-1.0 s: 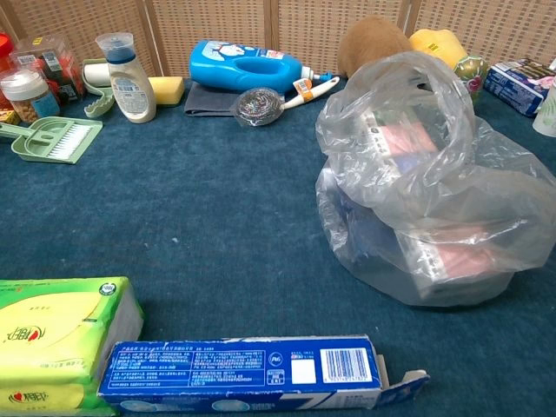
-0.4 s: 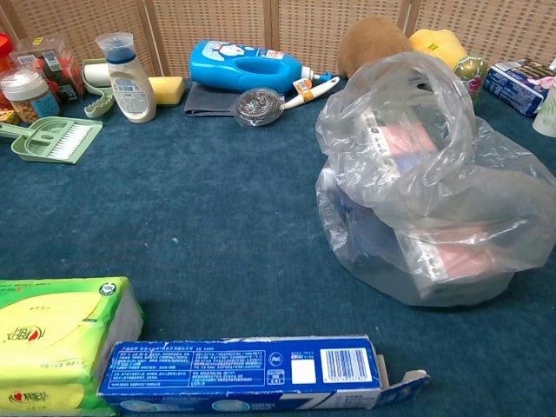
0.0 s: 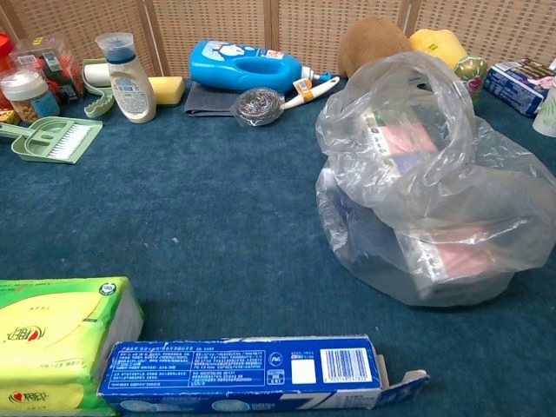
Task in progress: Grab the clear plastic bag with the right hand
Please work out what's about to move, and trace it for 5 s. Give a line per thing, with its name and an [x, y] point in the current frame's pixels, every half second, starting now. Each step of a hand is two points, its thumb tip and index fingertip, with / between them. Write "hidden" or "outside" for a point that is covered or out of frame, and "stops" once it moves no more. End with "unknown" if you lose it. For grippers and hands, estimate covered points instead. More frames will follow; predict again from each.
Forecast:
clear plastic bag with packages: [426, 188] [426, 188] [426, 188] [425, 189] [424, 189] [423, 189] [422, 192] [422, 198] [420, 204] stops
right robot hand: outside [504, 120]/[484, 118] [453, 107]/[438, 118] [403, 78]/[386, 109] [372, 37]/[349, 102] [351, 7]/[310, 89] [336, 13]/[303, 105] [304, 32]/[293, 132] [271, 62]/[276, 157] [283, 79]/[296, 161] [259, 95]/[280, 204]

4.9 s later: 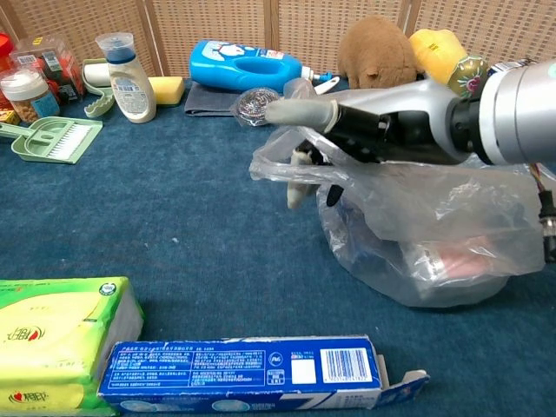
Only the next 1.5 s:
clear plastic bag with packages: [417, 206] [416, 206] [413, 174] [410, 146]
right robot hand: [267, 112]/[293, 205] [238, 48]/[246, 202] [282, 0]/[254, 10] outside

